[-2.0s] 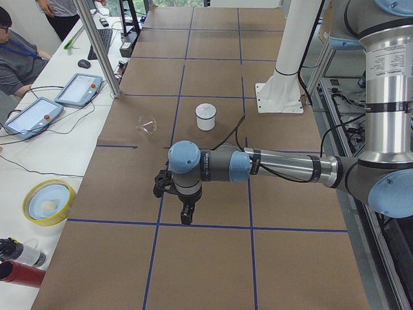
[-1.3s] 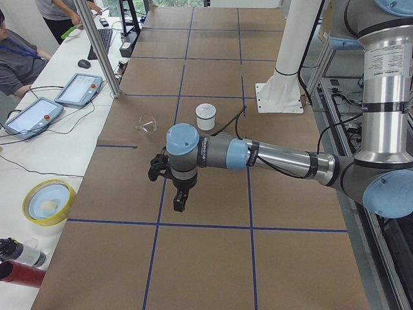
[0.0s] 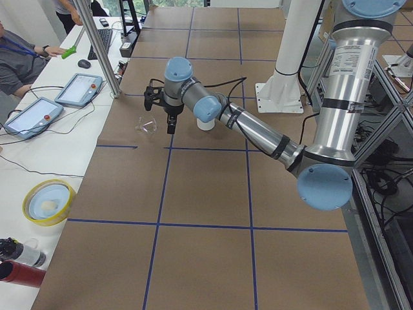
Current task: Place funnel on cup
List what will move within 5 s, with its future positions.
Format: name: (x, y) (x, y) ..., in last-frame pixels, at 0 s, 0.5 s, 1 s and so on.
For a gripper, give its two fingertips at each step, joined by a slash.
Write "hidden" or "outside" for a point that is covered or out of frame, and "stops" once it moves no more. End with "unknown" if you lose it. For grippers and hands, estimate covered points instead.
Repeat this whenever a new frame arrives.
white round lid: hidden (206, 110) (206, 110) (206, 110) (206, 110) (206, 110) (206, 110) (206, 110) (207, 109) (210, 105) (214, 108)
robot's left gripper: (171, 133)/(172, 114) (191, 110)/(189, 95) (203, 104)/(199, 91) (206, 108)/(202, 97) (205, 113)/(202, 102) (206, 113)/(203, 102) (206, 112)/(204, 103) (207, 111)/(205, 103) (207, 110)/(206, 105) (209, 103)/(208, 99) (219, 109)/(218, 104)

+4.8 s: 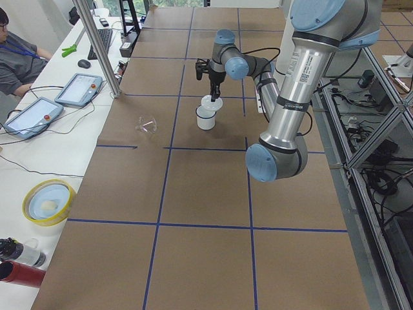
white round lid: (212, 103) (219, 117) (225, 132) (231, 140) (232, 139) (232, 139) (232, 139) (232, 139) (232, 139) hidden hidden
robot's left gripper: (214, 103)/(213, 98) (225, 125)/(225, 119) (231, 141)/(231, 136) (233, 139)/(232, 134) (233, 139)/(232, 133) (223, 130)/(220, 115) (196, 110)/(188, 95) (173, 109)/(161, 96) (156, 118)/(144, 107) (150, 124)/(139, 114) (141, 119)/(138, 116)

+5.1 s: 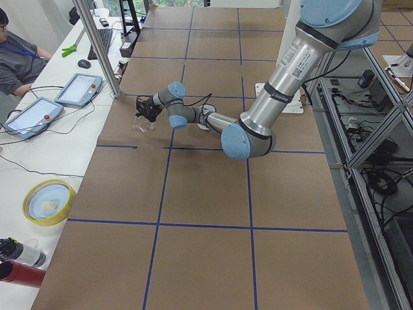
clear funnel: (144, 123) (140, 108) (149, 91) (168, 74) (191, 78) (198, 88) (205, 99) (209, 107) (206, 109) stops
robot's left gripper: (139, 117)/(138, 116) (133, 104)/(133, 104) (141, 78)/(140, 78) (165, 64)/(164, 64) (186, 71)/(185, 70) (197, 84)/(197, 83) (206, 97)/(205, 97) (207, 100)/(207, 100) (202, 101)/(201, 101) stops

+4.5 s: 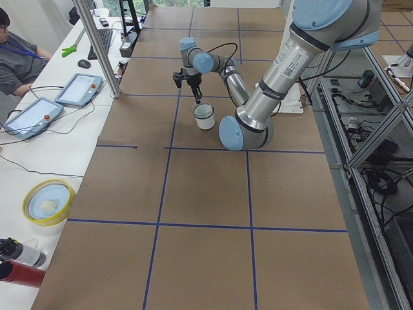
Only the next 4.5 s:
robot's left gripper: (199, 104)/(199, 104) (202, 103)/(201, 103) (203, 104)/(203, 103) (204, 102)/(202, 97) (194, 105)/(194, 92) (180, 155)/(186, 139) (185, 230)/(193, 207) (197, 243)/(201, 217) (198, 240)/(201, 214) (199, 236)/(201, 210)

